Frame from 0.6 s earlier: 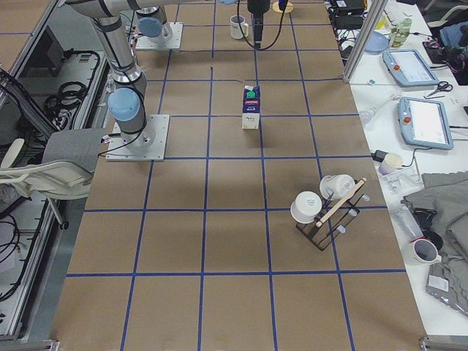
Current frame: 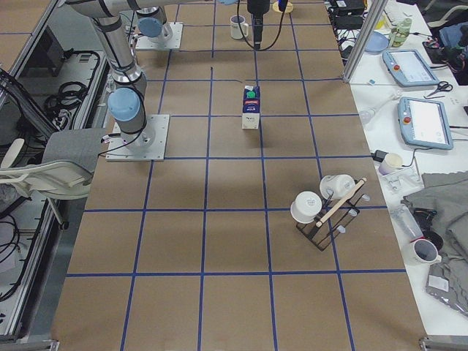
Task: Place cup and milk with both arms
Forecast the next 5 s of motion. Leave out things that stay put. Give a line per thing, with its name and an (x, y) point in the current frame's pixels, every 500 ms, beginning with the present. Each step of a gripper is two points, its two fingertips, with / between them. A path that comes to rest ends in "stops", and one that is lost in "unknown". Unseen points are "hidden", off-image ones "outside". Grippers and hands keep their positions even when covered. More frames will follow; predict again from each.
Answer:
left gripper: outside outside outside outside outside outside outside outside outside (240, 24)/(240, 20) (240, 36)/(240, 32)
right gripper: (257, 49)/(257, 43) (257, 49)/(257, 43) (257, 49)/(257, 43) (257, 49)/(257, 43) (257, 49)/(257, 43) (256, 55)/(256, 49) (256, 71)/(256, 64) (255, 87)/(255, 79) (254, 96)/(254, 88) stops

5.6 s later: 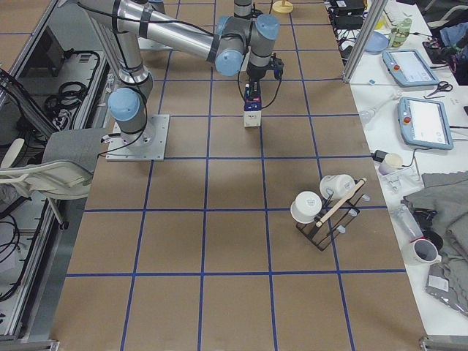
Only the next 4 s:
blue and white milk carton: (252, 105) (256, 100) (260, 94) (257, 88) (250, 83) (243, 78) stops
left gripper: (241, 51)/(241, 48) (240, 61)/(240, 58) (239, 61)/(239, 57) outside outside outside outside outside outside
right gripper: (253, 94)/(253, 88) (257, 89)/(257, 83) (260, 82)/(260, 76) (257, 76)/(257, 70) (251, 71)/(251, 65) (245, 66)/(245, 60) (248, 60)/(248, 54) (253, 53)/(253, 47) (258, 46)/(258, 40)

